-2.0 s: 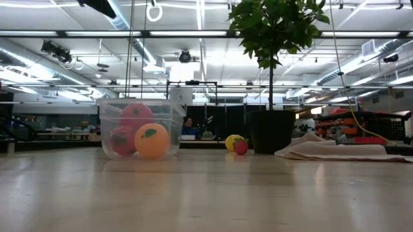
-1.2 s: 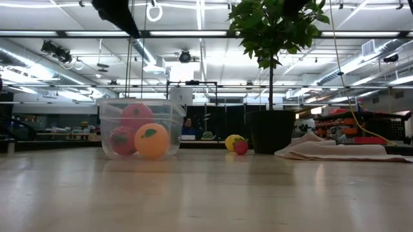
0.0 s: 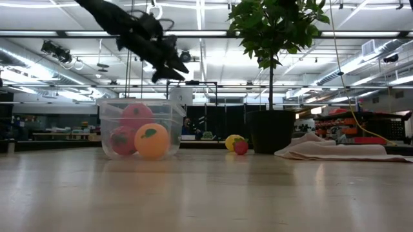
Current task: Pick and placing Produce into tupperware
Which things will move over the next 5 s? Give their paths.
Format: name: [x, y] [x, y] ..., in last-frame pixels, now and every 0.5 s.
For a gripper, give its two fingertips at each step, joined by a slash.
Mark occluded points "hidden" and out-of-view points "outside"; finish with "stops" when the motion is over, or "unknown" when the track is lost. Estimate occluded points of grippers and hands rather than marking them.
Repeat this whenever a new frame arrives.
robot's left gripper: [185, 75]/[188, 69] [210, 89]/[215, 82] [211, 102]/[215, 86] [212, 118]/[220, 102] [223, 118]/[229, 101] [219, 121]/[227, 106] [221, 122]/[231, 114] [235, 116]/[244, 112] [197, 132]/[204, 129] [197, 112]/[203, 107] [201, 114]/[209, 106]
robot's right gripper: [281, 18]/[281, 18] [268, 22]/[268, 22] [261, 17]/[262, 18] [257, 14]/[257, 14] [252, 18]/[253, 19] [251, 17]/[251, 18] [248, 15]/[249, 16] outside [256, 1]/[257, 1] [244, 9]/[245, 9] [241, 7]/[242, 7]

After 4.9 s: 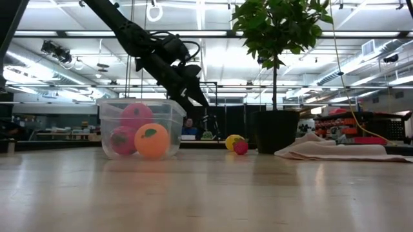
robot's left gripper: [199, 112]/[207, 104] [207, 128]/[218, 120] [218, 128]/[229, 122] [218, 127]/[230, 121] [225, 117]/[236, 115] [226, 122]/[238, 121] [221, 132]/[231, 131] [220, 133]/[232, 131] [223, 130]/[236, 127] [212, 118]/[223, 113] [208, 117]/[218, 108]
robot's right gripper: [241, 7]/[242, 7] [241, 6]/[242, 7] [240, 6]/[241, 6] [240, 5]/[241, 6] [241, 5]/[242, 5] [239, 4]/[240, 5] [238, 4]/[239, 5] [234, 1]/[235, 2] [234, 1]/[235, 1] outside/[234, 1] outside

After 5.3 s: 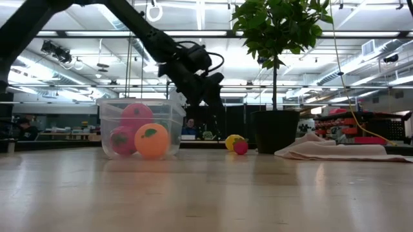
robot's left gripper: [215, 124]/[225, 115] [215, 135]/[226, 129] [218, 130]/[229, 124] [218, 131]/[230, 125] [218, 131]/[229, 124] [217, 128]/[227, 120] [220, 98]/[226, 92] [242, 102]/[251, 95] [240, 114]/[249, 108] [243, 116]/[253, 107] [254, 113]/[263, 103]

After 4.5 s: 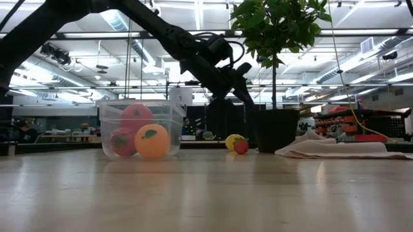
robot's left gripper: [243, 116]/[253, 107] [254, 113]/[263, 103] [255, 118]/[264, 107] [257, 112]/[265, 102] [226, 107]/[233, 100] [174, 83]/[180, 76] [148, 66]/[153, 57] [148, 65]/[152, 57] [148, 65]/[152, 57] [145, 68]/[149, 60] [144, 69]/[147, 61]
robot's right gripper: outside outside outside outside outside outside outside outside/[216, 0] [198, 1]/[199, 2] [193, 40]/[193, 40] [241, 115]/[241, 115]

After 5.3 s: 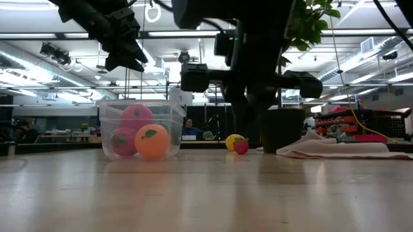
robot's left gripper: [144, 69]/[147, 61] [142, 71]/[145, 63] [142, 71]/[145, 63] [142, 71]/[145, 63] [143, 70]/[146, 63] [152, 61]/[155, 53] [154, 57]/[156, 47] [154, 55]/[155, 46] [156, 53]/[157, 44] [158, 50]/[158, 40] [158, 48]/[158, 38]
robot's right gripper: [236, 135]/[238, 135] [242, 147]/[243, 147] [273, 157]/[273, 157] [247, 143]/[248, 143] [232, 146]/[241, 146] [225, 148]/[247, 147] [225, 147]/[246, 147] [224, 149]/[253, 147] [225, 151]/[252, 149] [224, 152]/[248, 151] [228, 152]/[243, 152]

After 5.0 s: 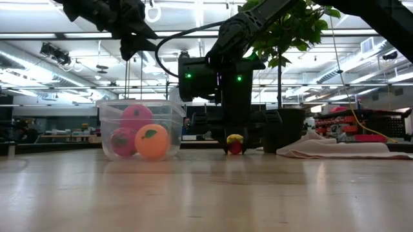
red toy strawberry: [235, 147] [234, 147] [234, 103] [238, 65] [233, 48] [212, 43] [187, 43] [160, 43] [134, 43] [139, 55] [152, 70]
robot's left gripper: [158, 48]/[158, 38] [157, 49]/[156, 39] [154, 42]/[154, 31] [151, 20]/[151, 6] outside outside outside outside outside [83, 3]/outside [82, 4]/outside
robot's right gripper: [228, 152]/[243, 152] [226, 150]/[239, 150] [226, 120]/[240, 119] [225, 76]/[243, 78] [225, 69]/[245, 71] [212, 60]/[230, 62] [162, 44]/[179, 52] [132, 5]/[148, 20] [120, 31]/[135, 43] [131, 67]/[146, 75] [142, 76]/[157, 83]

